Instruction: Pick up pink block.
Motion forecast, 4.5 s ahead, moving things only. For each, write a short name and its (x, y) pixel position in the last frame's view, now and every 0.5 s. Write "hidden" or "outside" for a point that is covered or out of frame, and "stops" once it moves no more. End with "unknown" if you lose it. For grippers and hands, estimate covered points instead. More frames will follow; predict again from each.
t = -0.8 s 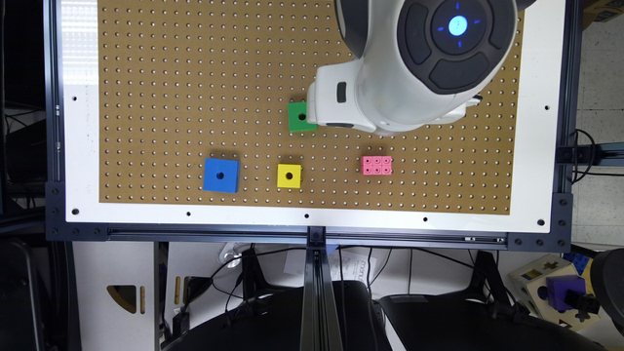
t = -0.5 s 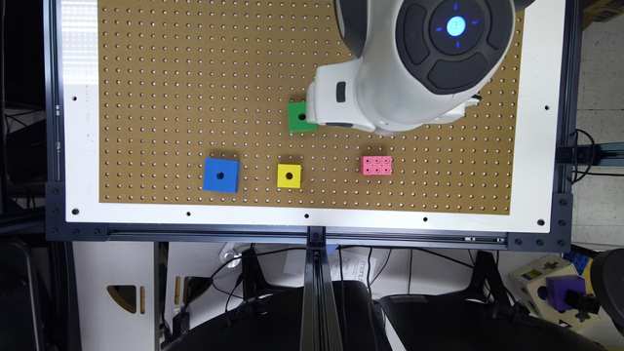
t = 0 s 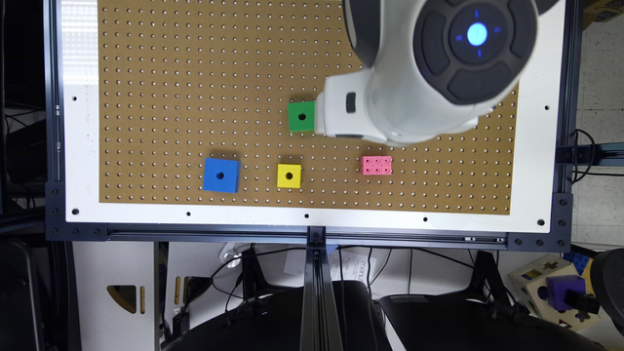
gripper: (375, 133) (380, 156) (378, 153) (376, 157) (373, 159) (371, 159) (371, 167) (370, 168) (371, 168) (375, 168)

